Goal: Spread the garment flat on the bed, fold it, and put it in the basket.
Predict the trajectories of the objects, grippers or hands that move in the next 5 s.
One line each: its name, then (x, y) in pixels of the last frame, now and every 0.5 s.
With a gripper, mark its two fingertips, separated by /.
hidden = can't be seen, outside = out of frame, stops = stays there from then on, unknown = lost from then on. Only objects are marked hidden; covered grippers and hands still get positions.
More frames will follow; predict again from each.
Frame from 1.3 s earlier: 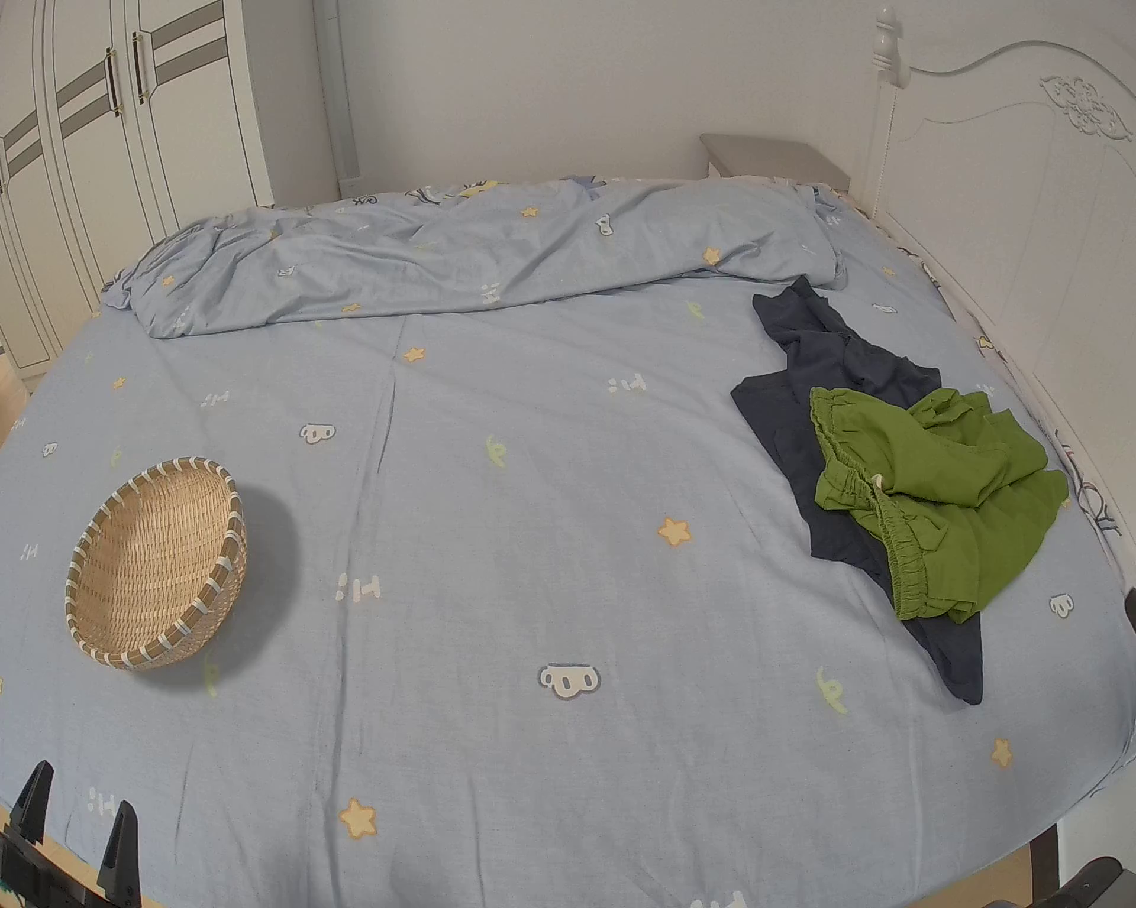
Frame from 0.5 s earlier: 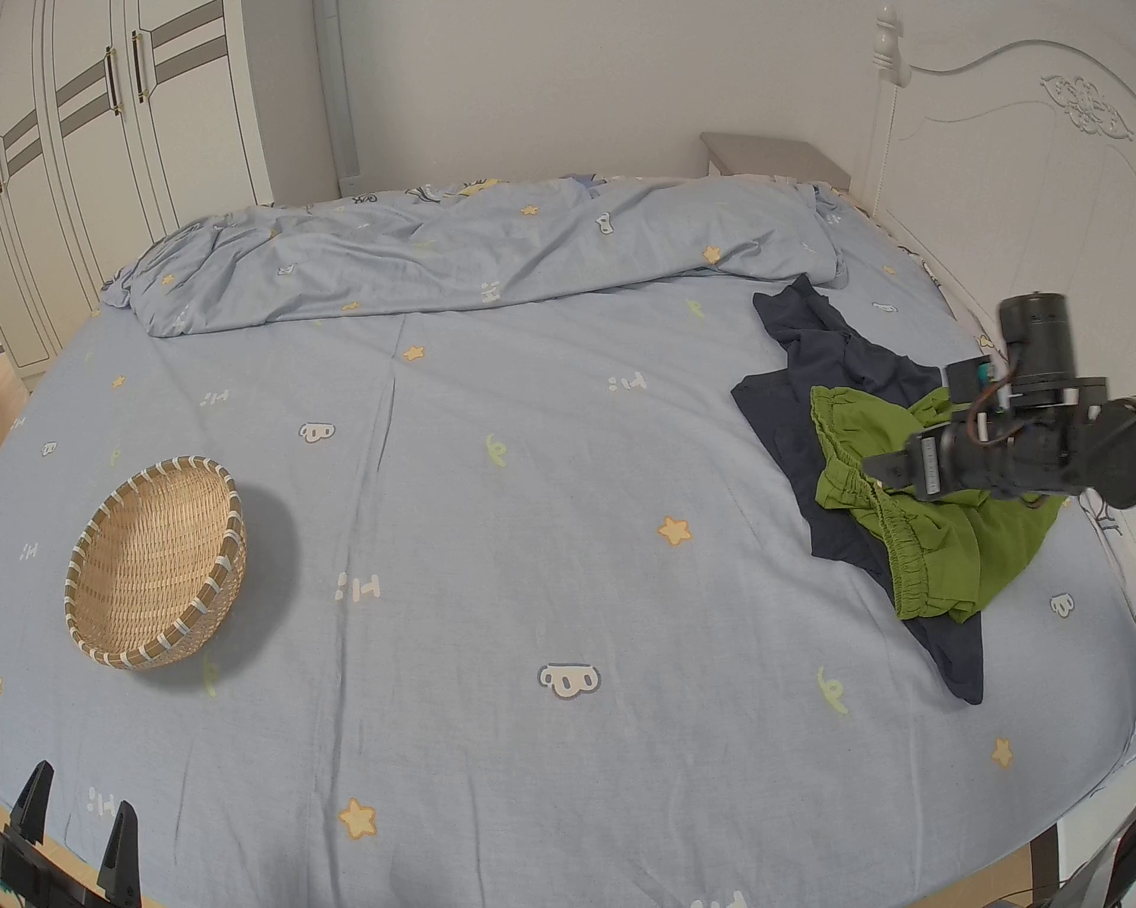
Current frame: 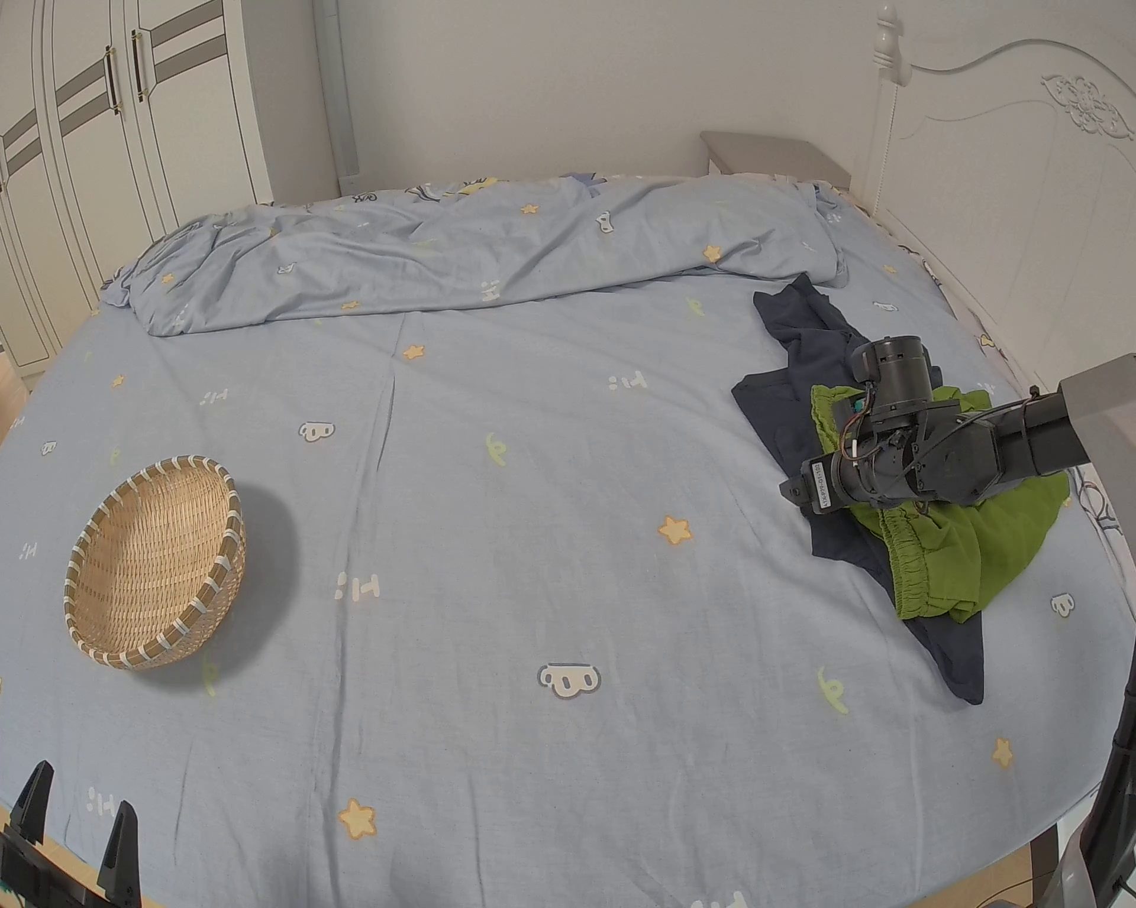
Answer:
green drawstring shorts: (937, 497) (932, 501) (928, 505) (923, 509) (726, 567) (687, 596) (660, 603) (634, 610) (612, 615) stops
robot's left gripper: (50, 761)/(130, 802) (50, 761)/(130, 803) (50, 761)/(130, 803) (50, 761)/(130, 803) (50, 761)/(130, 803) (50, 761)/(130, 803) (50, 761)/(130, 802) (50, 761)/(130, 803) (51, 761)/(130, 803) (4, 716)/(67, 759) (96, 622)/(155, 658)
robot's right gripper: (785, 487)/(858, 462) (804, 481)/(870, 461) (836, 470)/(844, 468) (778, 455)/(787, 455) (556, 411)/(571, 409) (494, 425)/(511, 424) (434, 455)/(495, 451) (443, 481)/(565, 467) (633, 525)/(743, 526) (757, 541)/(847, 556) (772, 566)/(857, 576)

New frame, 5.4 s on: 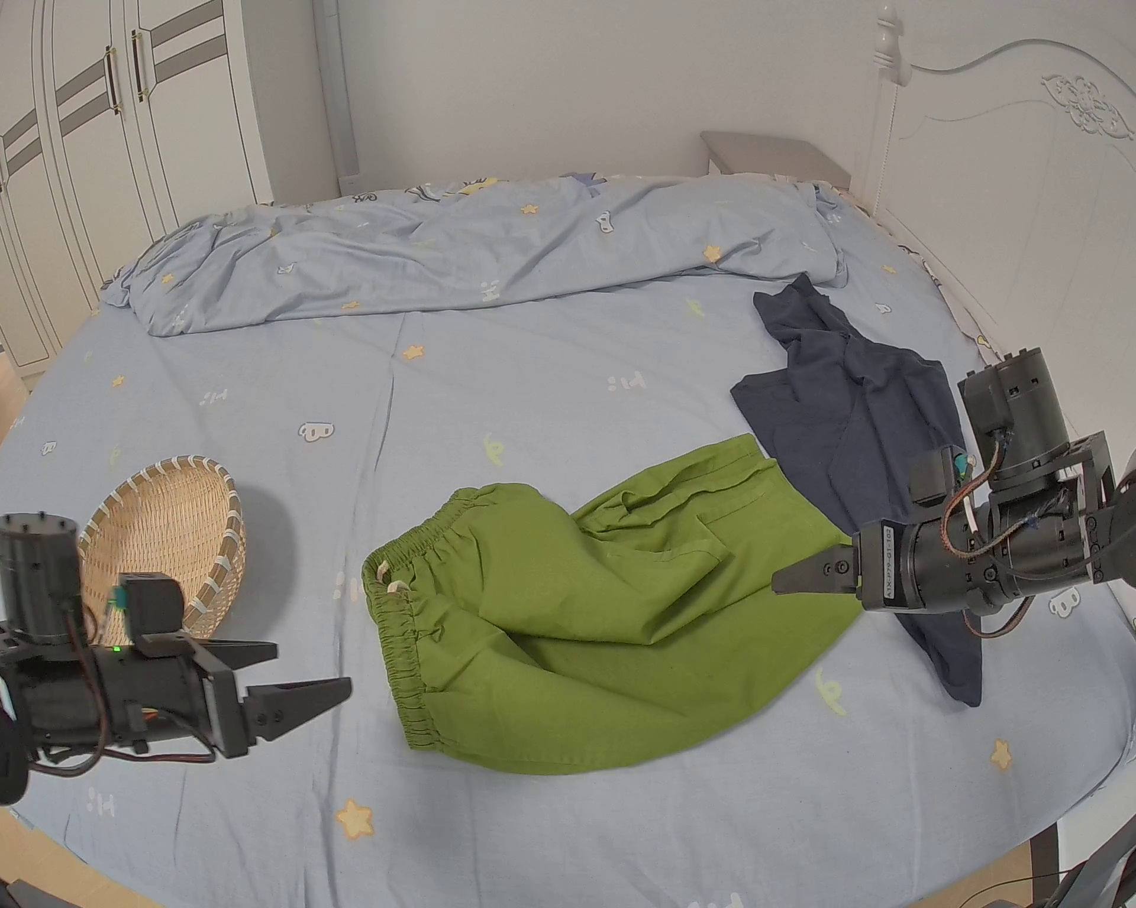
green drawstring shorts: (612, 615) (612, 615) (612, 615) (612, 615) (611, 617) (606, 620) (584, 624) (566, 627) (562, 628) stops
robot's left gripper: (273, 644)/(343, 683) (420, 719)/(476, 763) (409, 727)/(463, 767) (403, 699)/(457, 739) (416, 702)/(459, 735) (421, 734)/(425, 737) (340, 729)/(344, 732) (291, 723)/(295, 725) (289, 719)/(293, 721) stops
robot's right gripper: (776, 583)/(858, 591) (783, 608)/(862, 615) (785, 615)/(863, 622) (785, 615)/(863, 622) (785, 615)/(863, 622) (785, 617)/(863, 624) (798, 621)/(871, 630) (832, 627)/(884, 643) (814, 647)/(859, 666) (801, 643)/(845, 661) (822, 652)/(825, 653)

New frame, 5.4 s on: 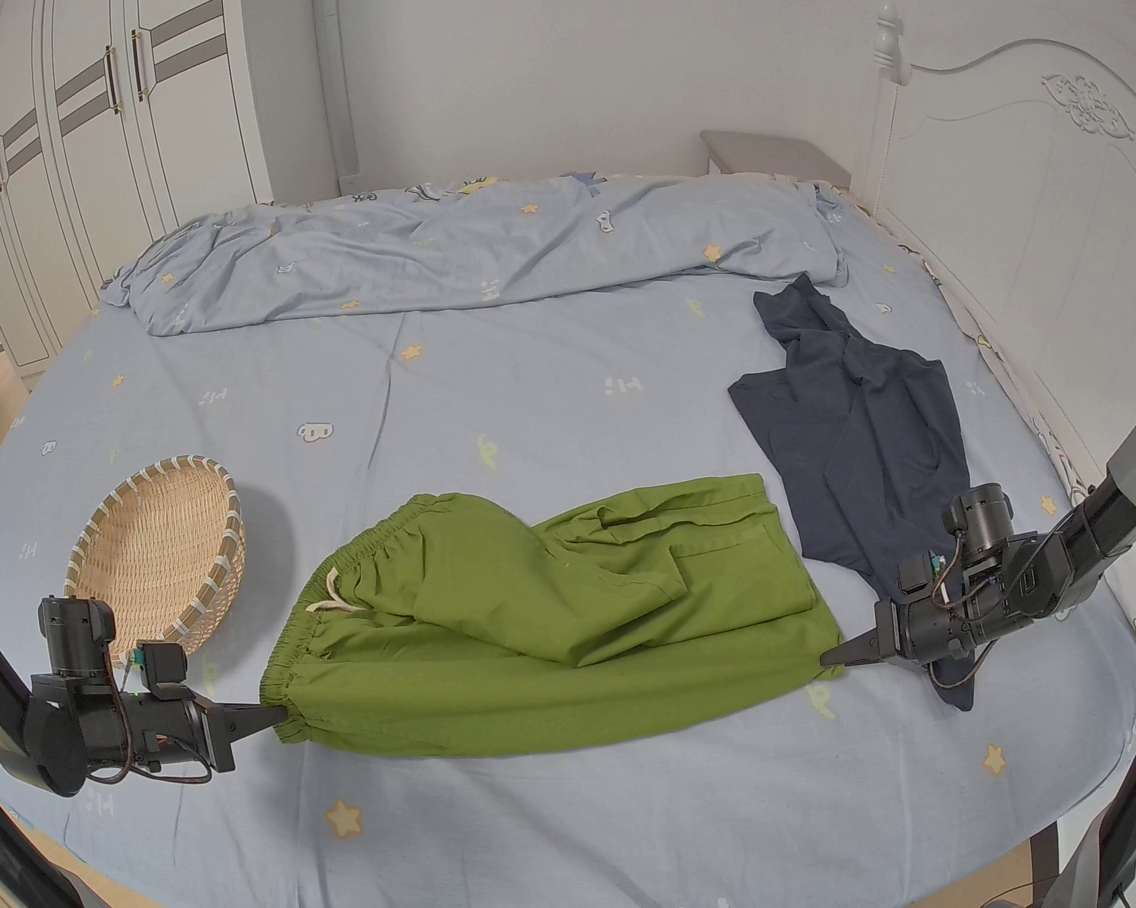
green drawstring shorts: (554, 626) (555, 663) (556, 701) (557, 731) (557, 731) (557, 731) (557, 731) (557, 731) (557, 731) (555, 729) (548, 725)
robot's left gripper: (277, 707)/(281, 709) (256, 760)/(260, 762) (252, 787)/(256, 789) (243, 791)/(289, 809) (217, 752)/(265, 760) (207, 573)/(264, 542) (317, 540)/(381, 513) (367, 574)/(432, 552) (401, 587)/(414, 582) (360, 558)/(366, 556) (341, 560)/(346, 558)
robot's right gripper: (826, 659)/(829, 660) (856, 737)/(860, 737) (867, 800)/(871, 798) (836, 820)/(879, 802) (840, 774)/(893, 752) (853, 629)/(909, 617) (852, 609)/(910, 599) (843, 620)/(901, 608) (845, 620)/(903, 609) (844, 621)/(902, 611) (831, 655)/(889, 648)

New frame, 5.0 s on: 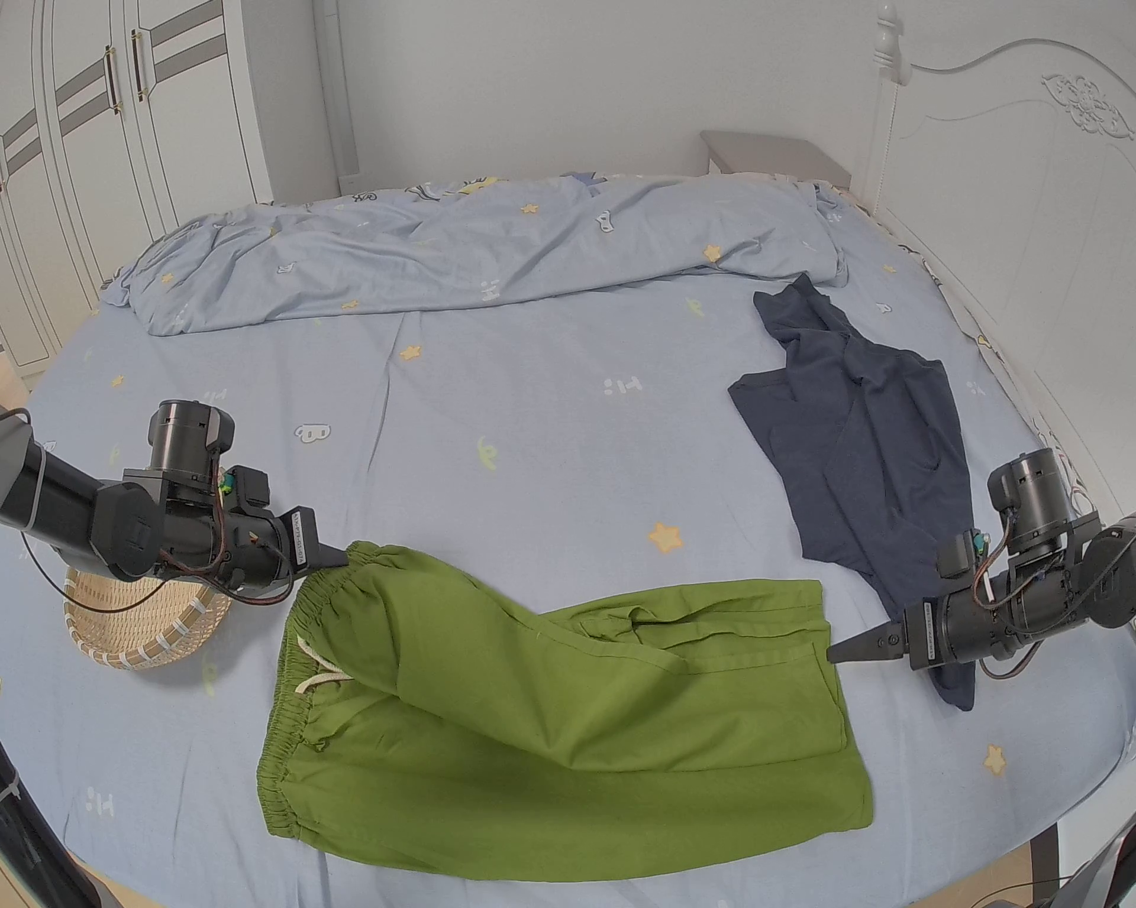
green drawstring shorts: (548, 725) (548, 725) (547, 725) (547, 725) (547, 725) (547, 725) (546, 722) (552, 688) (558, 649) (545, 664) (547, 672)
robot's left gripper: (341, 560)/(346, 558) (330, 558)/(335, 556) (327, 558)/(332, 556) (329, 559)/(334, 557) (330, 560)/(335, 558) (331, 560)/(336, 558) (326, 555)/(331, 553) (303, 518)/(307, 516) (280, 464)/(285, 461) (283, 481)/(287, 480) (287, 498)/(292, 496)
robot's right gripper: (831, 655)/(889, 648) (804, 637)/(859, 629) (784, 628)/(838, 619) (767, 639)/(819, 631) (766, 642)/(818, 633) (793, 638)/(799, 638) (799, 630)/(802, 629) (797, 519)/(800, 518) (780, 386)/(784, 386) (777, 530)/(781, 530) (772, 569)/(797, 569)

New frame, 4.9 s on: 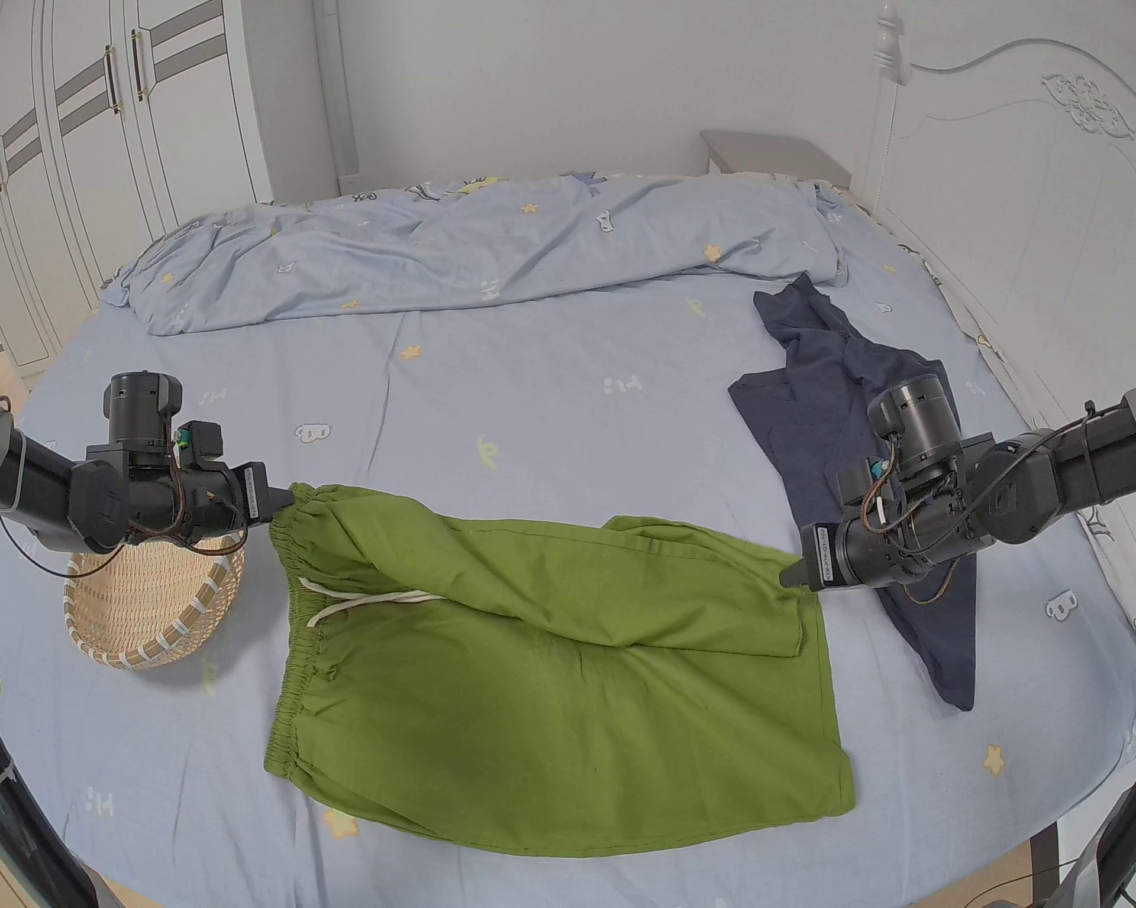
green drawstring shorts: (547, 672) (547, 671) (547, 671) (547, 670) (547, 670) (546, 672) (546, 675) (545, 677) (551, 656) (557, 635) (559, 630)
robot's left gripper: (287, 498)/(292, 497) (285, 494)/(290, 493) (287, 497)/(292, 496) (288, 498)/(293, 497) (288, 498)/(292, 496) (288, 498)/(293, 497) (286, 498)/(291, 497) (284, 499)/(289, 498) (273, 495)/(278, 493) (261, 479)/(266, 477) (257, 456)/(262, 454)
robot's right gripper: (783, 580)/(790, 579) (760, 511)/(829, 514) (741, 523)/(804, 516) (730, 553)/(791, 544) (725, 557)/(781, 549) (755, 555)/(760, 554) (760, 565)/(765, 564) (735, 584)/(743, 579) (779, 461)/(785, 460) (766, 403)/(771, 403) (756, 351)/(762, 352)

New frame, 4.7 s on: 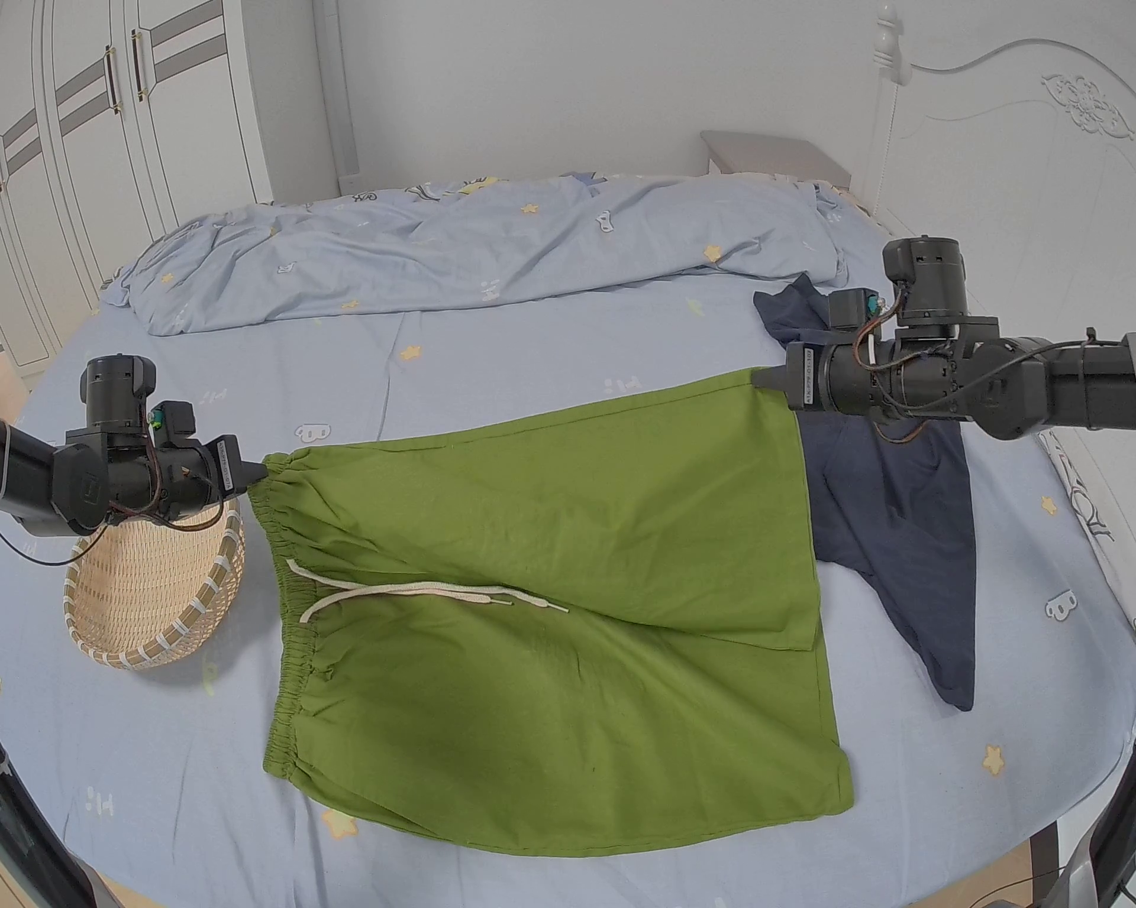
robot's left gripper: (259, 472)/(264, 470) (255, 437)/(259, 436) (263, 436)/(266, 435) (274, 437)/(278, 435) (273, 432)/(276, 431) (281, 454)/(284, 453) (281, 607)/(284, 605) (276, 707)/(278, 705) (237, 728)/(276, 700) (242, 708)/(283, 685) (233, 699)/(275, 679)
robot's right gripper: (755, 381)/(761, 381) (756, 371)/(762, 371) (742, 449)/(748, 449) (717, 467)/(768, 460) (719, 400)/(790, 400) (739, 343)/(811, 356) (777, 511)/(842, 532) (805, 623)/(865, 648) (813, 622)/(872, 645) stops

